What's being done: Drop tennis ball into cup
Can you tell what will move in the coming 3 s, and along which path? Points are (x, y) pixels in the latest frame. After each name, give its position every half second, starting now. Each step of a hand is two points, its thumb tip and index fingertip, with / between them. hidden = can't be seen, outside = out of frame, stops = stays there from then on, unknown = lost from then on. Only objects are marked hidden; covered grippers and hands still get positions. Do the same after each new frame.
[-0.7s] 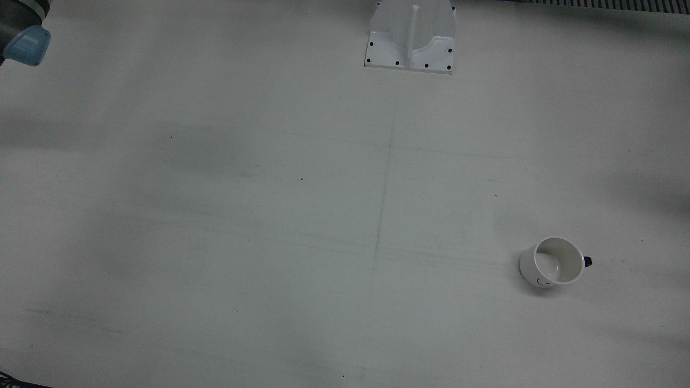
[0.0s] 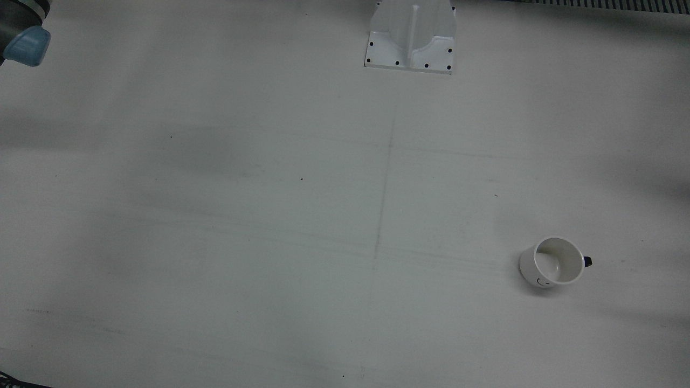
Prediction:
yellow tennis ball: hidden hidden (626, 254) (610, 254) (591, 254) (563, 262) (547, 266)
white five-fingered robot hand: outside outside (593, 204)/(591, 313) (578, 207)/(574, 312) (560, 211)/(554, 311) (559, 217)/(555, 318) (561, 221)/(557, 322)

